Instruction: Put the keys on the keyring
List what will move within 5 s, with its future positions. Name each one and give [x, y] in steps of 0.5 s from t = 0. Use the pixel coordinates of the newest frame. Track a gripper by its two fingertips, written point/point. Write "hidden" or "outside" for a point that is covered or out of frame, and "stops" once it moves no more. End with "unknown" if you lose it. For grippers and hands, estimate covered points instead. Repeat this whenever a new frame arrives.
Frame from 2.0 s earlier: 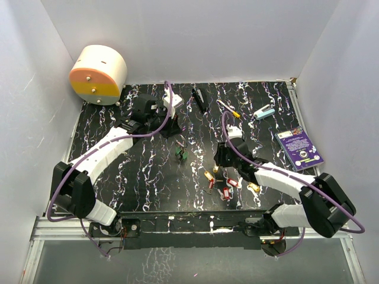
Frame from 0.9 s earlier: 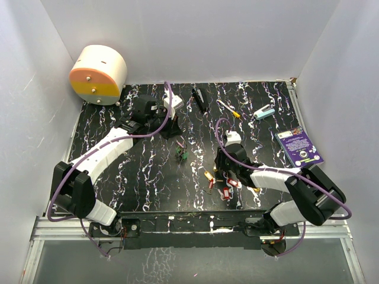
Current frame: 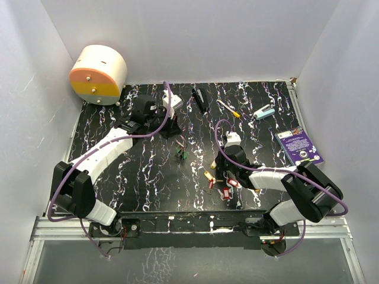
keyring with green-tagged keys: [181, 148] [181, 147] [186, 140] [184, 140] [187, 150] [200, 157] [199, 155] [198, 153] [195, 151] [191, 151] [189, 154]
yellow-tagged key: [214, 165] [214, 159] [211, 146] [207, 135] [205, 133] [207, 129] [209, 129] [208, 131] [216, 149] [222, 162] [222, 162]
robot's left gripper: [182, 131]/[182, 132] [182, 132]/[182, 133] [189, 122]/[190, 122] [190, 120]/[190, 121] [192, 134]/[193, 135] [199, 142]/[200, 143] [203, 137]/[203, 138] [202, 135]/[203, 136] [200, 137]/[200, 138] [192, 136]/[193, 137] [192, 137]/[193, 137]
robot's right gripper: [216, 159]/[219, 159] [218, 157]/[219, 157] [214, 139]/[216, 139] [211, 134]/[212, 134] [207, 133]/[208, 134] [210, 126]/[210, 126] [209, 127]/[209, 128] [209, 130]/[209, 130] [225, 114]/[226, 114] [228, 163]/[229, 163] [227, 154]/[230, 155]

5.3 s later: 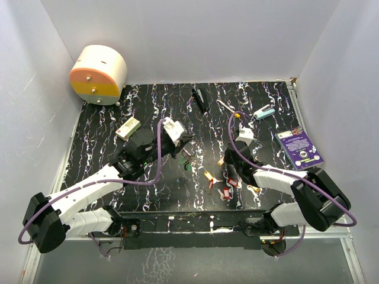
keyring with green-tagged keys: [188, 156] [187, 153] [192, 152] [192, 153] [188, 153] [191, 154] [191, 154] [190, 156] [199, 150] [201, 151] [196, 153]
yellow-tagged key: [221, 162] [221, 162] [220, 159] [221, 159] [221, 159] [219, 154] [212, 138] [205, 140] [205, 131] stops
robot's left gripper: [192, 137]/[192, 138] [191, 138]/[191, 139] [190, 139]/[191, 140] [190, 139]/[191, 140] [190, 139]/[191, 140] [189, 141]/[190, 142] [194, 135]/[194, 136] [195, 139]/[196, 140] [203, 138]/[204, 139] [201, 134]/[202, 135] [201, 135]/[202, 136]
robot's right gripper: [226, 151]/[229, 152] [224, 155]/[228, 155] [223, 154]/[227, 154] [226, 155]/[230, 155] [224, 153]/[228, 153] [226, 151]/[227, 152] [215, 134]/[216, 134] [209, 138]/[210, 139] [209, 131]/[209, 132] [206, 133]/[206, 134] [207, 135]/[206, 136]

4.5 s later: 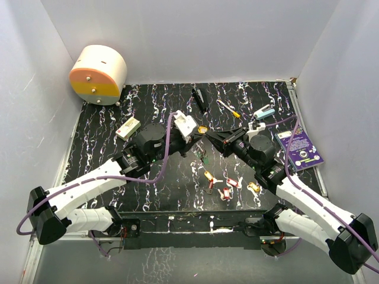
robot's left gripper: [201, 135]/[202, 136] [201, 135]/[202, 136] [203, 137]/[203, 138] [203, 135]/[203, 136] [203, 136]/[204, 137] [204, 137]/[205, 138] [204, 138]/[205, 138] [205, 140]/[205, 141] stops

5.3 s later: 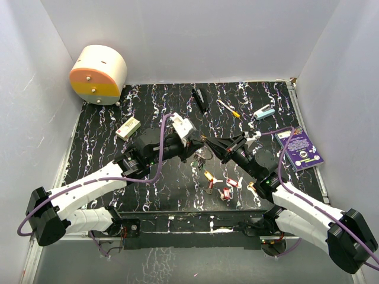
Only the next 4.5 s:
keyring with green-tagged keys: [203, 156] [203, 159] [202, 162] [200, 162] [188, 154] [177, 120] [176, 124] [180, 132] [186, 134] [186, 134]
yellow-tagged key: [204, 138] [204, 144] [204, 148] hidden [194, 135] [178, 107] [187, 115] [199, 129] [207, 135] [207, 135]
robot's left gripper: [204, 143]/[205, 144] [205, 146]/[205, 147] [203, 150]/[203, 151] [198, 146]/[200, 150] [172, 133]/[181, 151] [141, 97]/[156, 115] [143, 104]/[157, 123] [145, 107]/[159, 125] [145, 107]/[159, 125] [129, 99]/[151, 114]
robot's right gripper: [206, 138]/[206, 139] [207, 140]/[207, 141] [205, 142]/[205, 143] [198, 135]/[198, 136] [191, 129]/[192, 130] [176, 102]/[176, 102] [184, 115]/[184, 116] [196, 124]/[196, 125] [223, 123]/[224, 124] [229, 117]/[244, 125]

